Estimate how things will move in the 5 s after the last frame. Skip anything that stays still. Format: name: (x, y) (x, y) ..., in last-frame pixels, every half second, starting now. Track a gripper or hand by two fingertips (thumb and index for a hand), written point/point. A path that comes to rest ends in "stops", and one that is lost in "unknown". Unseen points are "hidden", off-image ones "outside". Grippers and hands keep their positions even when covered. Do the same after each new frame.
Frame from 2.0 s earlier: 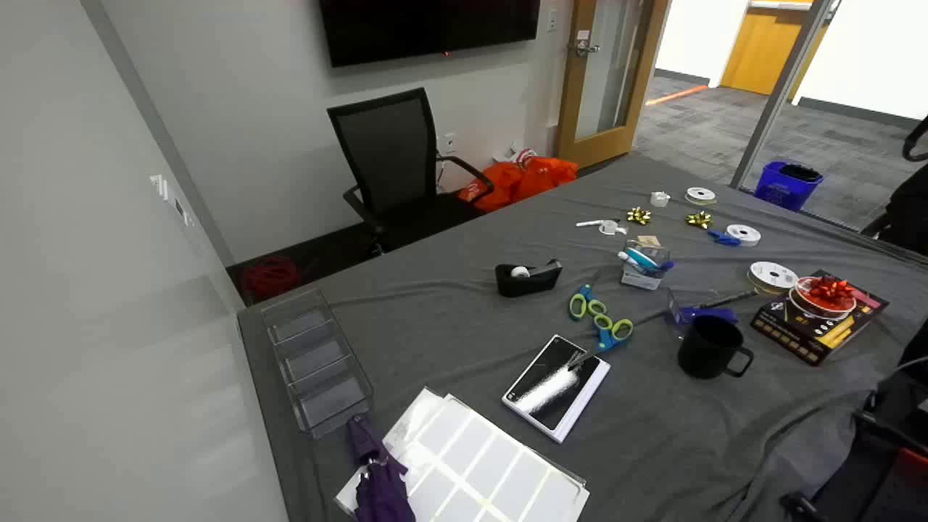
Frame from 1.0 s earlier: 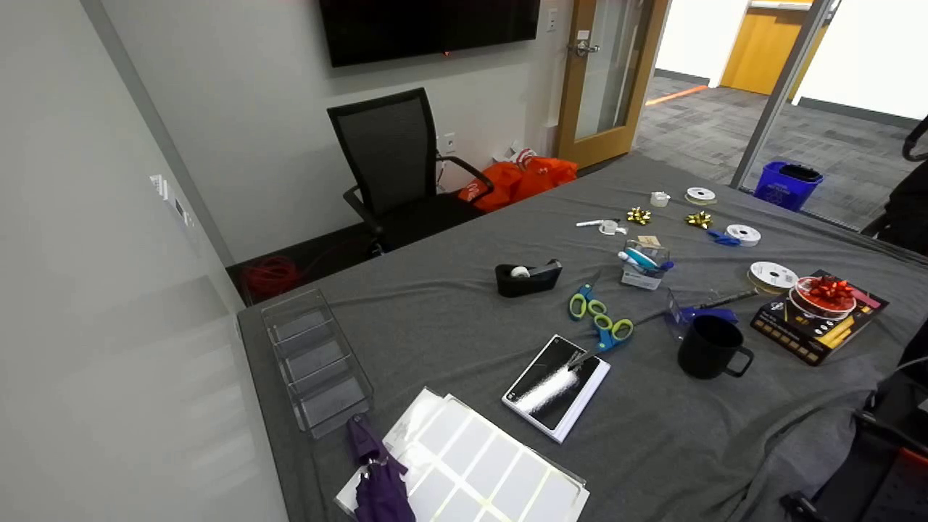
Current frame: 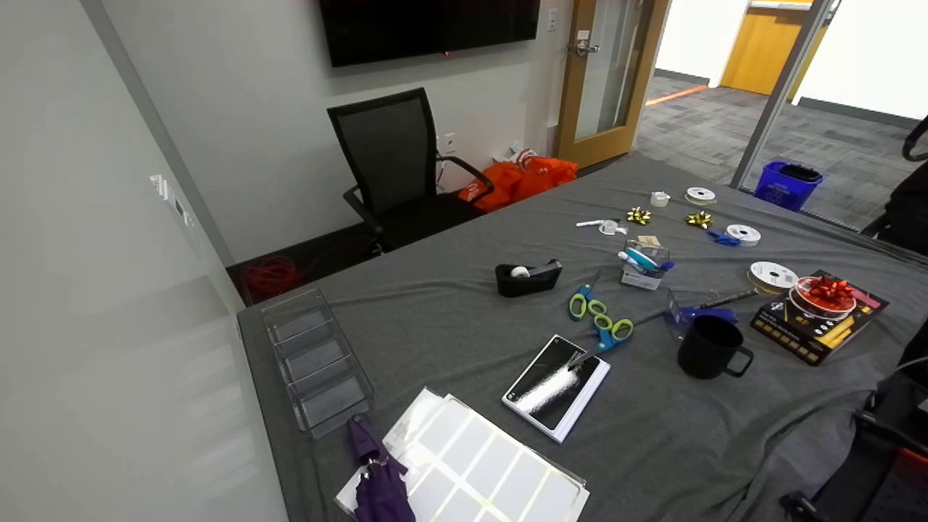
operator's hand: outside outside outside outside outside outside (905, 188)/(896, 206) (883, 193)/(875, 211) (854, 199)/(847, 218) outside (918, 171)/(914, 186)
gripper: outside outside outside outside outside outside outside (904, 188)/(880, 200) (797, 155)/(776, 170) (752, 154)/(731, 170) (741, 158)/(715, 173)

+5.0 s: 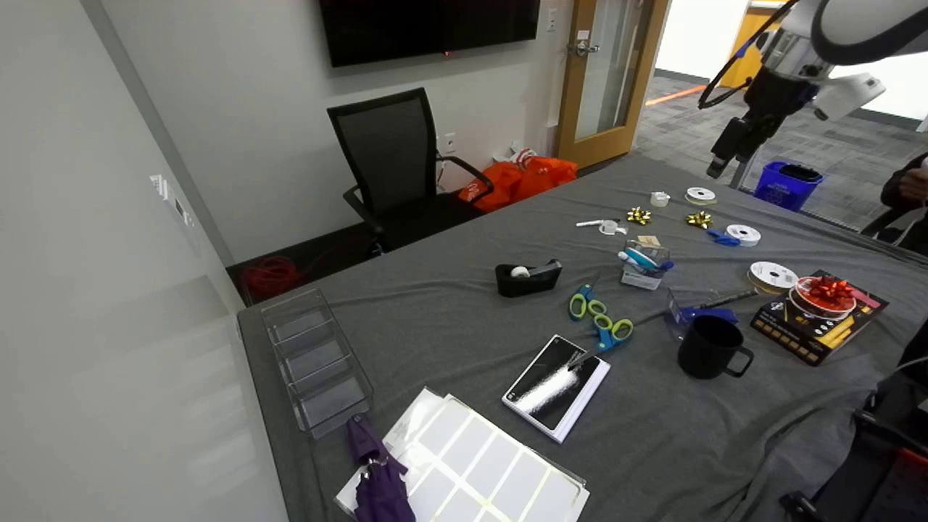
operator's hand: (918, 171)/(914, 186) (899, 204)/(896, 220) (901, 209)/(900, 224) (919, 170)/(917, 185) (918, 163)/(918, 177) (913, 165)/(915, 178) (911, 164)/(914, 177) (912, 161)/(915, 175) (914, 158)/(916, 173) (907, 166)/(912, 179) (905, 170)/(911, 183)
gripper: (741, 158)/(715, 173) (695, 185)/(667, 198) (676, 215)/(649, 230) (676, 225)/(651, 242) (676, 226)/(651, 243) (672, 241)/(648, 259) (665, 245)/(642, 263) stops

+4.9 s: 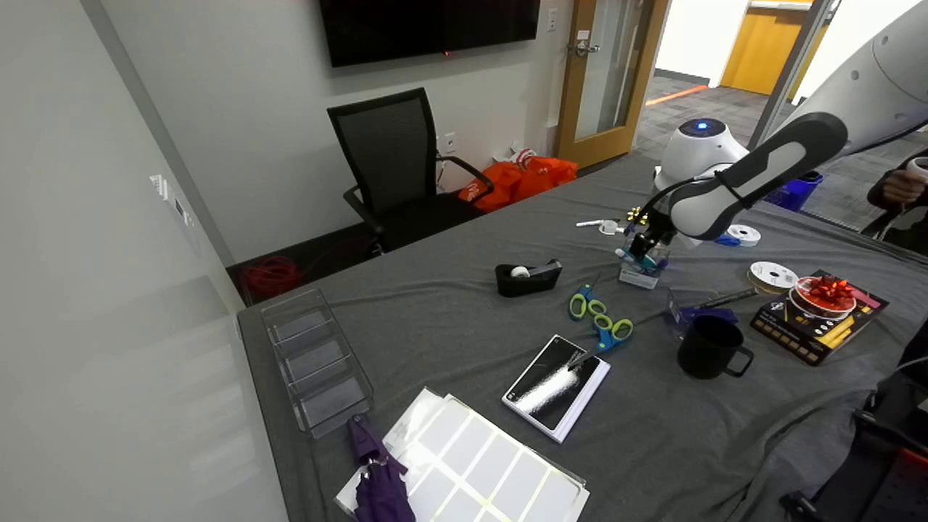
round teal tape roll: (642, 261) (645, 259) (649, 258) (651, 257) (651, 256) (651, 255) (652, 254) (653, 252) (653, 252) (653, 251) (642, 232)
operator's hand: (905, 170)/(911, 183) (908, 169)/(913, 182) (911, 168)/(916, 181) (914, 166)/(918, 179) (917, 161)/(919, 175) (919, 156)/(921, 171) (921, 153)/(922, 167) (922, 150)/(924, 164) (921, 153)/(922, 168) (917, 156)/(919, 171) (888, 148)/(892, 163)
gripper: (663, 243)/(639, 261) (659, 248)/(641, 260) (652, 251)/(644, 256) (656, 245)/(642, 255) (655, 247)/(646, 254) (659, 241)/(642, 254) (657, 243)/(644, 253) (656, 237)/(642, 247) stops

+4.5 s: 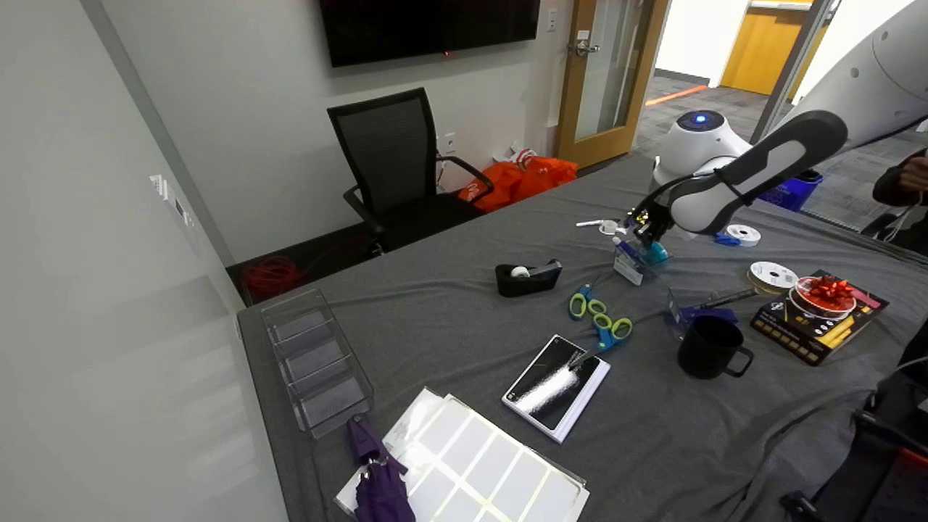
round teal tape roll: (654, 252) (643, 233) (631, 214) (620, 197) (615, 213) (611, 224) (609, 229) (605, 232) (597, 235) stops
operator's hand: (919, 157)/(921, 171) (890, 148)/(894, 164) (861, 140)/(866, 156) (833, 133)/(840, 150) (822, 148)/(831, 164) (823, 160)/(831, 174) (834, 165)/(838, 178) outside outside outside outside
gripper: (652, 242)/(646, 246) (651, 238)/(645, 243) (650, 208)/(642, 211) (626, 184)/(616, 185) (616, 204)/(607, 203) (620, 218)/(612, 218) (615, 218)/(607, 218) (614, 221)/(603, 221) (621, 219)/(593, 220) (618, 199)/(585, 201) (633, 197)/(602, 201)

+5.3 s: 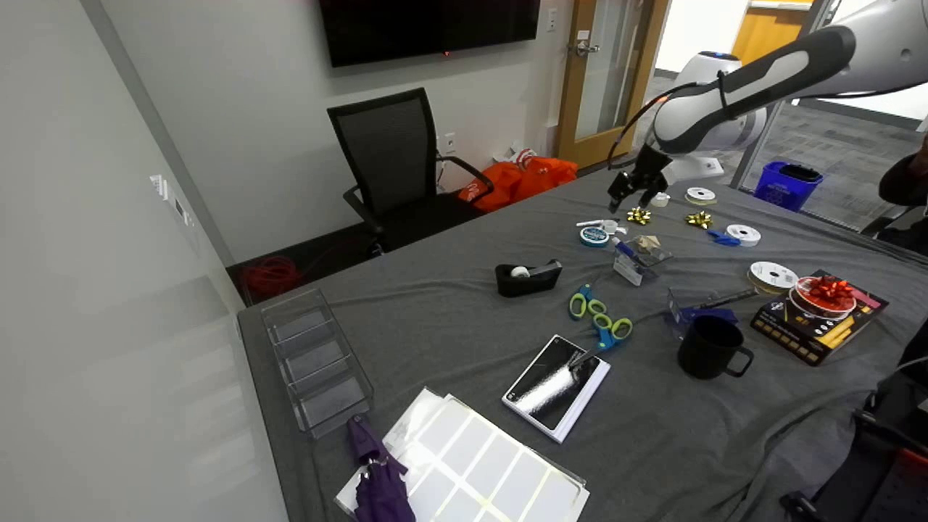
pen with blue cap: (637, 260) (637, 260) (637, 260) (637, 260) (637, 260) (634, 260) (632, 260) (634, 260) (637, 258) (635, 252) (631, 239)
operator's hand: (925, 154)/(925, 167) (924, 150)/(925, 163) (921, 145)/(924, 159) (916, 139)/(921, 153) (911, 138)/(918, 152) (905, 143)/(914, 156) (906, 144)/(915, 157) (909, 143)/(917, 156) (910, 142)/(917, 155) (909, 130)/(914, 144) (889, 111)/(895, 127)
gripper: (641, 205)/(614, 210) (651, 225)/(636, 236) (652, 225)/(649, 244) (648, 230)/(646, 249) (642, 240)/(641, 257) (634, 248)/(633, 256) (630, 254)/(630, 255) (632, 250)/(631, 261) (632, 253)/(631, 261) (628, 251)/(628, 255) (629, 244)/(629, 248)

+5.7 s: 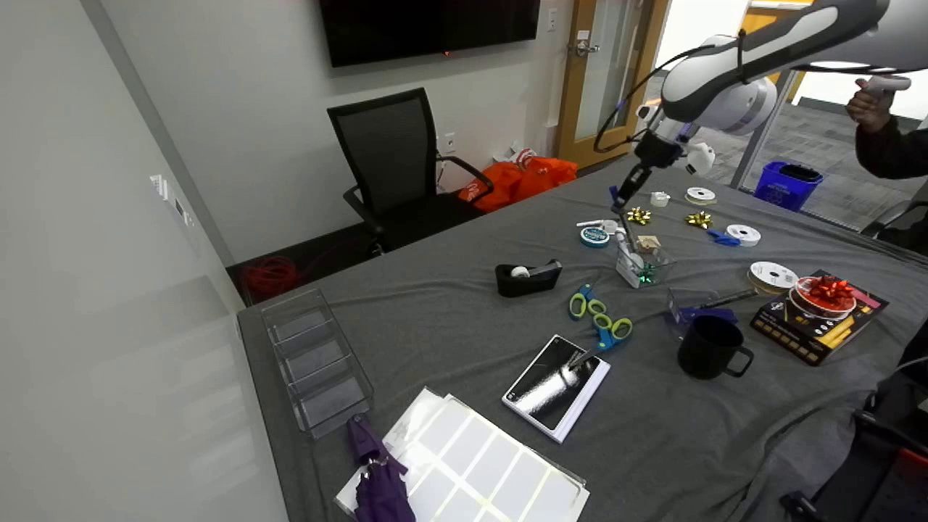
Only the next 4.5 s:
pen with blue cap: (625, 220) (611, 224) (596, 227) (600, 238) (603, 248) stops
operator's hand: (861, 83)/(867, 101) (840, 115)/(848, 132) (819, 147)/(829, 163) (820, 163)/(829, 176) outside outside outside outside outside outside
gripper: (619, 209)/(617, 212) (599, 183)/(594, 183) (595, 214)/(589, 215) (597, 231)/(592, 234) (595, 243)/(591, 246) (594, 250)/(590, 254) (598, 246)/(589, 257) (606, 227)/(593, 243) (628, 219)/(618, 234) (672, 225)/(665, 239)

